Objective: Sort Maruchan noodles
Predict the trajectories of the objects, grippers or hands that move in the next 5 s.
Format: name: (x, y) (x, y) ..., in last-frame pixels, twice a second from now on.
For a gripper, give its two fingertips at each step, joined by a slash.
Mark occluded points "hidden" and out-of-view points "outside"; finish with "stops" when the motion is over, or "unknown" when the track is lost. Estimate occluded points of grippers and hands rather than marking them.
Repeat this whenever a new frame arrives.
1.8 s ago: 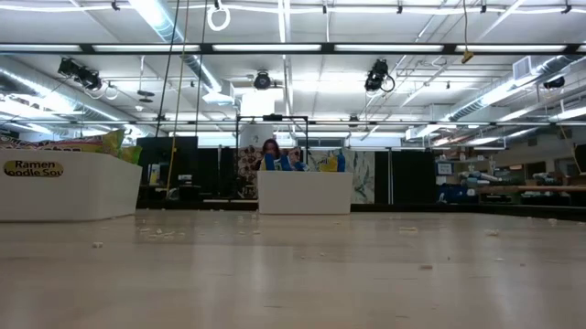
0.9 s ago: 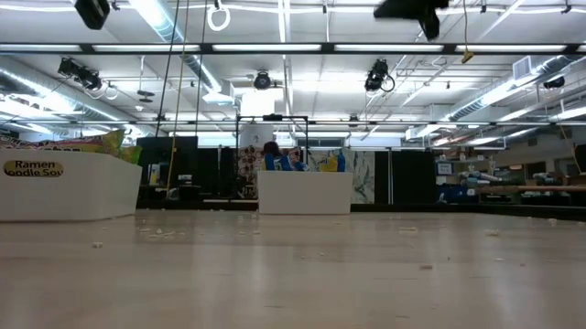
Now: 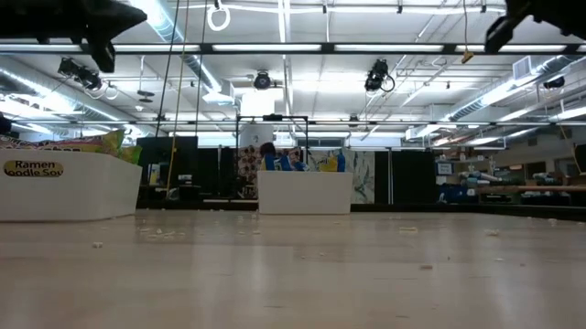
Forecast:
robot's left gripper: (149, 13)/(149, 13) (157, 66)/(157, 65) (138, 53)/(138, 53) (142, 67)/(142, 67) (154, 82)/(154, 82) (154, 81)/(153, 81) (154, 81)/(154, 81) (154, 82)/(154, 82) (154, 82)/(154, 81) (146, 73)/(146, 73) (142, 67)/(141, 66)
robot's right gripper: outside outside (501, 54)/(498, 57) (502, 68)/(499, 72) (502, 67)/(499, 71) (503, 68)/(500, 72) (486, 64)/(484, 67) (458, 87)/(456, 90) (458, 94)/(456, 95) stops

